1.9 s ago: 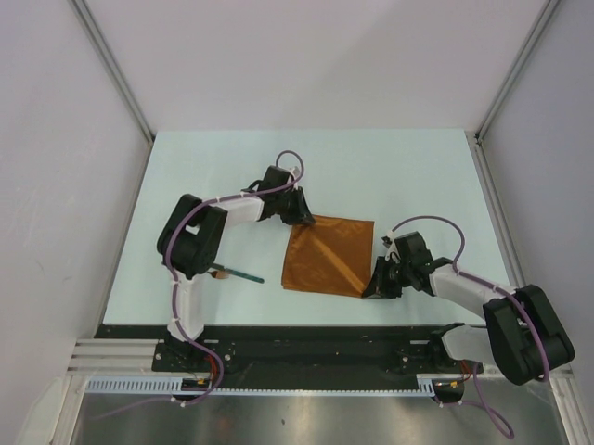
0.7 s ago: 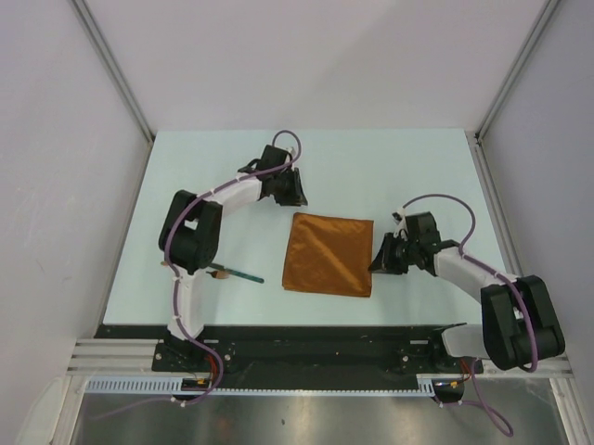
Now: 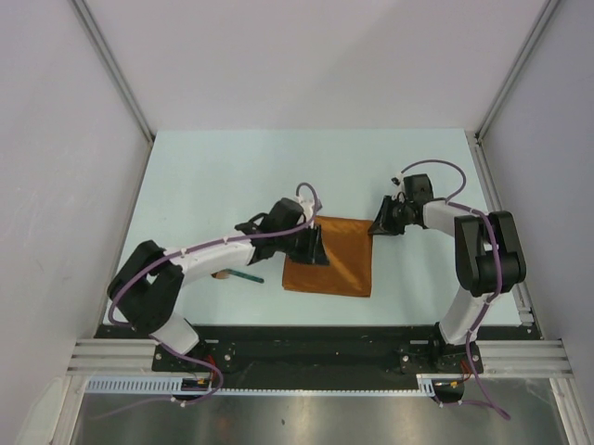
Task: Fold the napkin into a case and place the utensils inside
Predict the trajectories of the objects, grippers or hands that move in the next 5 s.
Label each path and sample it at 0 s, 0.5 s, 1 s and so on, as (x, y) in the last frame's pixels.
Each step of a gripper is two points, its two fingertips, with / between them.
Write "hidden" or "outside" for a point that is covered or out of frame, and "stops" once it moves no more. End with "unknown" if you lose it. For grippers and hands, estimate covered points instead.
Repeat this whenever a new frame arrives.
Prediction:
robot's left gripper: (322, 261)/(328, 262) (326, 261)/(332, 262) (312, 241)/(318, 241) (285, 238)/(296, 237) (249, 222)/(265, 214) (234, 235)/(248, 223) (235, 240)/(249, 228) (227, 246)/(242, 231) (212, 249)/(226, 232) (222, 247)/(237, 231) (256, 249)/(271, 236)
robot's right gripper: (370, 231)/(372, 232) (368, 229)/(375, 231) (360, 211)/(364, 212) (368, 205)/(397, 204) (316, 242)/(345, 234) (276, 265)/(299, 260) (283, 264)/(294, 262) (283, 267)/(294, 265) (290, 266)/(293, 265) (291, 264)/(291, 264) (302, 262)/(302, 262)

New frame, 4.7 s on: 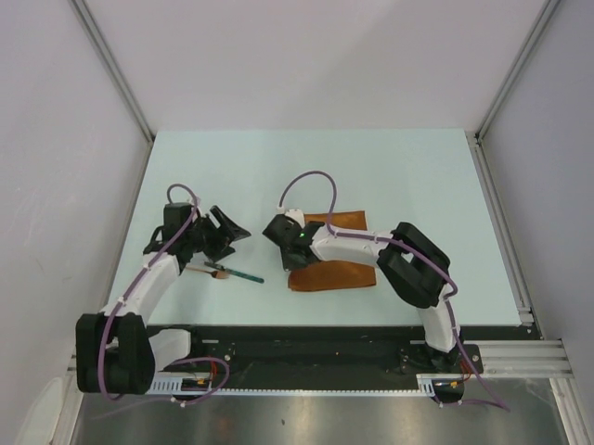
orange cloth napkin: (331, 251) (336, 251) (339, 251) (342, 251) (344, 252) (347, 253) (349, 254) stops
robot's left gripper: (235, 249)/(249, 234) (268, 249)/(282, 236) (286, 235)/(300, 225) (302, 223)/(308, 220) (318, 217)/(321, 216) (327, 220)/(331, 218) (335, 222)/(340, 220) (335, 226)/(340, 224) stops
robot's right gripper: (294, 265)/(294, 265) (307, 260)/(307, 260) (320, 256)/(320, 256) (328, 256)/(328, 256) (336, 259)/(336, 259) (341, 259)/(341, 259) (344, 266)/(344, 266) (347, 265)/(347, 265) (350, 266)/(352, 267) (337, 265)/(347, 266) (342, 271)/(348, 272)

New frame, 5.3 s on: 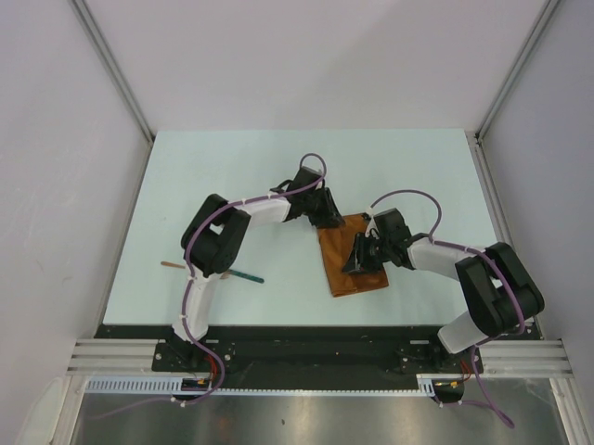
robot's left gripper: (339, 226)/(345, 223) (340, 216)/(344, 214) (331, 226)/(331, 226) (331, 226)/(331, 226) (331, 225)/(331, 225) (331, 225)/(331, 225) (330, 224)/(330, 224) (330, 224)/(330, 224) (327, 224)/(330, 222) (331, 217)/(333, 217) (338, 219)/(339, 219)
robot's right gripper: (344, 270)/(349, 271) (345, 270)/(350, 271) (346, 269)/(352, 270) (326, 254)/(331, 255) (326, 255)/(331, 257) (323, 263)/(327, 264) (329, 283)/(333, 284) (333, 290)/(336, 291) (341, 278)/(344, 279) stops

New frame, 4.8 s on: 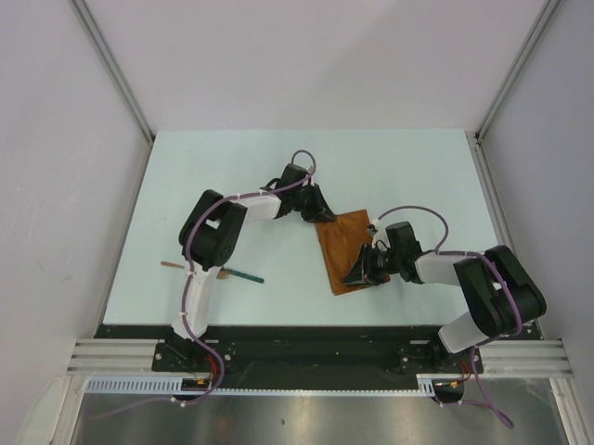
orange cloth napkin: (352, 252) (352, 252) (352, 251) (352, 251) (352, 251) (352, 251) (351, 252) (347, 253) (341, 254) stops
robot's left gripper: (334, 219)/(335, 219) (339, 218)/(340, 218) (337, 218)/(343, 215) (335, 210)/(350, 207) (360, 268)/(382, 276) (375, 271)/(396, 283) (379, 276)/(387, 280) (367, 281)/(367, 281) (363, 277)/(363, 277) stops
robot's right gripper: (343, 281)/(346, 282) (344, 282)/(347, 283) (352, 275)/(357, 276) (384, 249)/(398, 258) (394, 260)/(408, 272) (435, 251)/(447, 270) (421, 252)/(435, 269) (390, 241)/(405, 256) (365, 241)/(379, 254) (360, 238)/(371, 249) (358, 235)/(364, 243)

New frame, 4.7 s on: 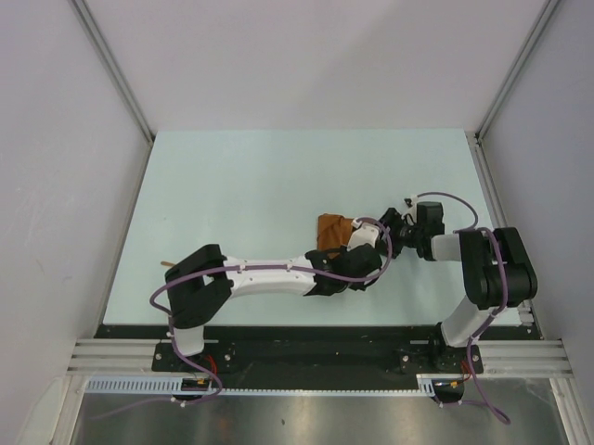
orange cloth napkin: (341, 257) (341, 258) (341, 259) (341, 258) (341, 257) (340, 258) (337, 258) (333, 258) (330, 257) stops
robot's left gripper: (360, 274)/(360, 274) (360, 279)/(360, 279) (359, 286)/(366, 289) (336, 234)/(338, 234) (340, 237)/(340, 237) (335, 231)/(335, 231) (333, 235)/(333, 235) (328, 239)/(328, 239) (317, 240)/(317, 240) (302, 246)/(321, 245) (310, 251)/(329, 251)
robot's right gripper: (359, 236)/(368, 247) (359, 238)/(363, 242) (359, 239)/(359, 239) (359, 238)/(359, 238) (356, 234)/(356, 234) (354, 234)/(354, 234) (343, 230)/(343, 230) (334, 237)/(334, 237) (329, 234)/(329, 234) (325, 237)/(325, 237) (323, 236)/(323, 236)

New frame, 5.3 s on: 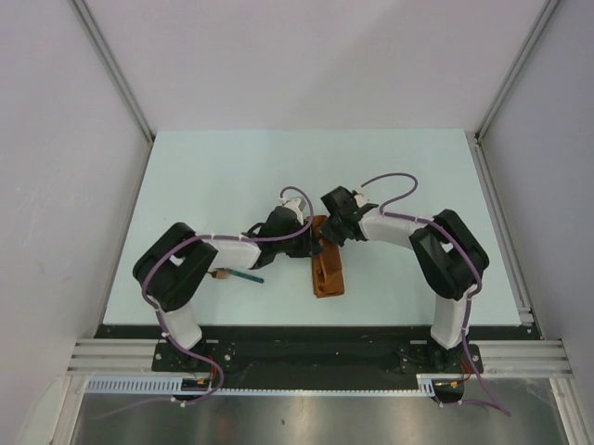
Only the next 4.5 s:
robot's left gripper: (313, 250)/(322, 250) (314, 249)/(318, 249) (314, 249)/(318, 249) (315, 249)/(318, 249) (315, 249)/(318, 249) (312, 228)/(313, 228) (313, 223)/(316, 224) (311, 225)/(319, 227) (310, 224)/(320, 226) (316, 224)/(316, 224)
robot's right gripper: (323, 237)/(323, 237) (315, 223)/(325, 230) (332, 216)/(348, 223) (327, 223)/(337, 227) (330, 225)/(332, 225) stops

